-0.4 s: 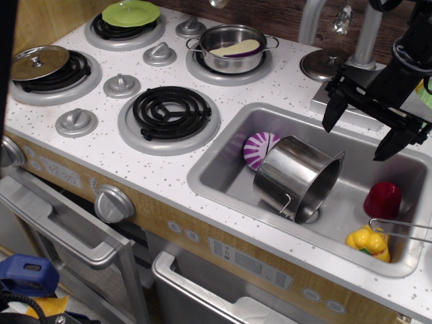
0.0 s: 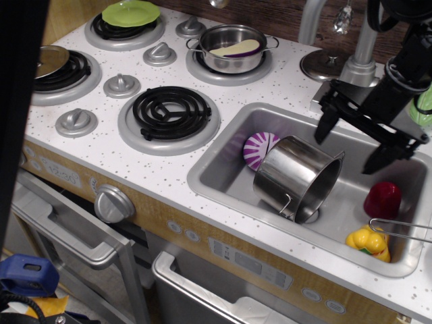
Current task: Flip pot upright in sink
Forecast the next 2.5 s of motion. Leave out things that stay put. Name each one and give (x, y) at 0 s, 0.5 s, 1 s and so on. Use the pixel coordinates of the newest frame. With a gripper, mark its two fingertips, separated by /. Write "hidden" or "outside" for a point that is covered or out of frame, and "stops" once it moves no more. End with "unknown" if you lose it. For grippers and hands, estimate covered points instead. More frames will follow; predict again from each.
tall steel pot: (298, 179) (298, 179) (298, 179) (291, 177) (283, 170) (321, 181)
black robot gripper: (318, 143)/(364, 173) (320, 139)/(355, 177) (294, 146)/(319, 186) (280, 149)/(302, 182) (259, 140)/(278, 157) (281, 156)/(294, 165)

